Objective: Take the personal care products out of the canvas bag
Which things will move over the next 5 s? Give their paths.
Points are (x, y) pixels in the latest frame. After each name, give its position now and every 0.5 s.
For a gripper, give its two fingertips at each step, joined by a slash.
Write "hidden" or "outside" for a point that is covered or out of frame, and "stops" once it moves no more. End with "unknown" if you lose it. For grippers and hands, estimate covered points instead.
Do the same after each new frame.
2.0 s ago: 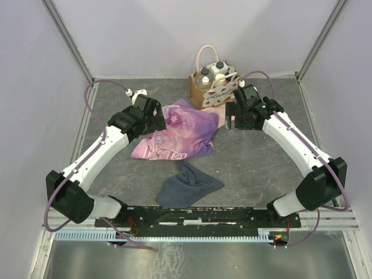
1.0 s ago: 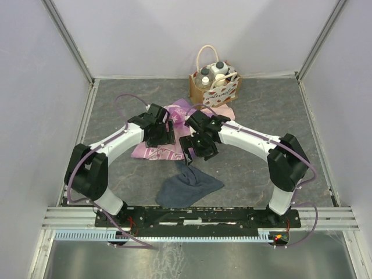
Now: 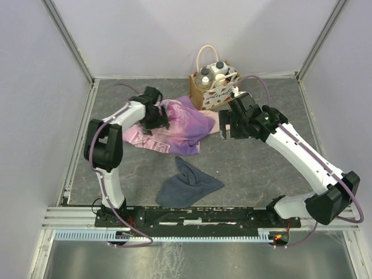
pink and purple cloth: (171, 127) (150, 128) (139, 128) (128, 128) (110, 128) (107, 128) (106, 128) (106, 128) (106, 128) (106, 128) (102, 127)
dark blue cloth: (187, 185) (187, 185) (187, 185) (187, 185) (187, 185) (187, 185) (187, 186) (177, 183) (127, 163) (119, 167) (118, 167)
robot's left gripper: (152, 134)/(167, 129) (110, 131)/(122, 122) (153, 126)/(167, 121) (129, 132)/(141, 124) (137, 115)/(150, 109) (172, 164)/(186, 163) (186, 181)/(200, 183) (174, 177)/(189, 178) (105, 159)/(114, 147) (136, 154)/(147, 146) (137, 152)/(149, 144)
robot's right gripper: (223, 135)/(244, 134) (228, 136)/(249, 134) (227, 136)/(248, 135) (228, 139)/(249, 138) (227, 139)/(248, 138) (237, 126)/(260, 126) (232, 129)/(254, 128) (234, 128)/(256, 128) (234, 128)/(257, 126) (230, 129)/(252, 127) (237, 128)/(260, 126)

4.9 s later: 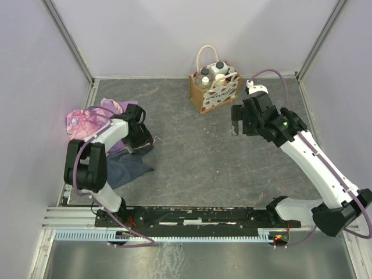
pink and purple cloth: (102, 127) (99, 126) (95, 129) (94, 132) stops
dark blue cloth: (119, 167) (107, 170) (97, 178) (94, 186) stops
canvas bag with rope handles: (214, 87) (214, 87) (214, 87) (214, 87) (214, 87) (214, 87) (214, 87) (214, 87) (214, 87) (213, 89) (204, 123)
orange pump bottle: (228, 81) (228, 81) (228, 81) (228, 81) hidden hidden (228, 81) (228, 81) (228, 81) (227, 81) (217, 112)
white bottle with dark cap: (219, 75) (219, 75) (219, 75) (219, 75) (219, 75) (219, 75) (219, 75) (219, 75) (219, 75) (217, 75) (204, 108)
pale green bottle with cream cap: (220, 85) (220, 85) (220, 85) (220, 85) (220, 85) (220, 85) (220, 85) (220, 85) (220, 85) (218, 87) (210, 121)
clear bottle with dark cap: (205, 80) (205, 80) (205, 80) (205, 80) (205, 80) (205, 80) (205, 80) (205, 80) (205, 80) (204, 81) (195, 118)
small amber bottle with white cap: (205, 87) (205, 87) (205, 87) (205, 87) (205, 87) (205, 87) (205, 87) (205, 87) (205, 87) (204, 89) (198, 128)
robot's left gripper: (138, 153)/(150, 146) (119, 151)/(129, 141) (86, 162)/(93, 150) (101, 130)/(109, 118) (153, 119)/(166, 112) (161, 128)/(175, 124) (164, 100)/(174, 92) (176, 80)/(182, 70) (185, 85)/(188, 75) (200, 82)/(203, 74) (196, 103)/(200, 97)
robot's right gripper: (235, 128)/(258, 126) (241, 129)/(264, 126) (241, 129)/(264, 126) (236, 125)/(259, 123) (223, 105)/(244, 104) (214, 80)/(233, 83) (254, 48)/(264, 62) (247, 59)/(250, 74) (231, 63)/(234, 77) (222, 69)/(226, 82) (213, 83)/(220, 95)

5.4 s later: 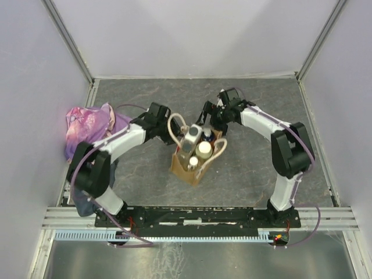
canvas bag with rope handles: (196, 155) (189, 169) stops
orange pump bottle: (208, 140) (202, 153) (198, 153) (198, 153) (199, 154) (199, 154) hidden hidden hidden hidden (199, 148)
white bottle with dark cap: (193, 138) (185, 152) (182, 154) (183, 154) (182, 154) (182, 154) (183, 154) (183, 154) hidden hidden (183, 154)
pale green bottle with cream cap: (203, 152) (197, 165) stops
clear bottle with dark cap: (186, 151) (178, 168) stops
small amber bottle with white cap: (193, 164) (187, 180) stops
robot's left gripper: (180, 140)/(186, 135) (160, 141)/(169, 138) (149, 125)/(160, 121) (149, 124)/(157, 122) (157, 144)/(165, 143) (147, 116)/(155, 114) (194, 146)/(203, 148) (191, 150)/(202, 154) (194, 146)/(207, 151) (194, 148)/(205, 152) (195, 137)/(207, 142)
robot's right gripper: (196, 126)/(210, 134) (211, 121)/(229, 122) (195, 147)/(214, 141) (189, 154)/(207, 148) (190, 153)/(208, 149) (192, 147)/(211, 143) (208, 141)/(228, 140) (214, 157)/(232, 156) stops

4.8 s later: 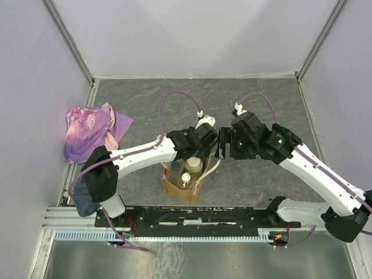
orange pump bottle: hidden (204, 124) (197, 114) (184, 119) (179, 123) (178, 122) (178, 121) hidden hidden (178, 121) (178, 121)
white bottle with dark cap: hidden (183, 154) (183, 154) (183, 154) (183, 154) (183, 154) (183, 154) (182, 155) (182, 155) (183, 151) (188, 138)
robot's left gripper: (194, 147)/(205, 151) (198, 112)/(212, 116) (180, 98)/(193, 99) (176, 110)/(187, 111) (173, 113)/(187, 114) (168, 107)/(184, 107) (171, 112)/(187, 112) (179, 142)/(193, 143) (180, 150)/(191, 152) (183, 143)/(193, 145) (191, 108)/(203, 110)
robot's right gripper: (216, 155)/(235, 155) (215, 155)/(234, 155) (215, 155)/(234, 155) (211, 156)/(230, 155) (210, 157)/(229, 156) (215, 159)/(215, 159) stops

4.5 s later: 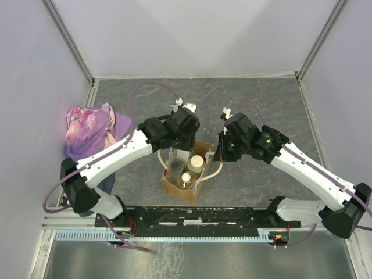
white bottle with dark cap: (183, 151) (188, 138) (191, 130) (193, 119) (194, 110) (196, 109) (196, 109) (196, 109) (196, 109) (196, 109) hidden
pale green bottle with cream cap: (196, 166) (195, 166) (194, 166) (194, 165) (194, 165) (194, 165) (194, 165) (194, 165) (194, 165) (192, 162) (193, 144)
robot's left gripper: (183, 144)/(193, 146) (191, 108)/(203, 110) (189, 110)/(199, 112) (190, 91)/(200, 92) (192, 98)/(201, 99) (191, 94)/(205, 95) (182, 104)/(197, 107) (187, 147)/(200, 152) (188, 159)/(201, 164) (190, 157)/(198, 160) (192, 128)/(202, 132)

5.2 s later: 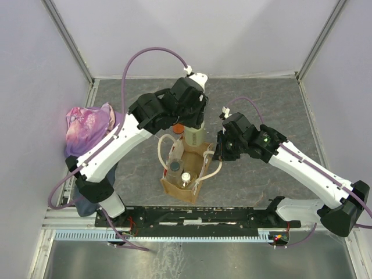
pale green bottle with cream cap: (194, 131) (166, 118) (158, 122) stops
clear bottle with dark cap: (176, 170) (176, 170) (176, 170) (176, 170) (176, 170) (176, 170) (175, 170) (171, 176) (169, 179) (172, 175) (182, 154)
robot's left gripper: (190, 115)/(201, 119) (156, 100)/(166, 101) (151, 113)/(161, 113) (152, 109)/(166, 108) (147, 97)/(159, 95) (183, 144)/(196, 148) (177, 158)/(191, 162) (174, 165)/(187, 168) (166, 171)/(180, 173) (169, 169)/(179, 171) (185, 141)/(197, 143)

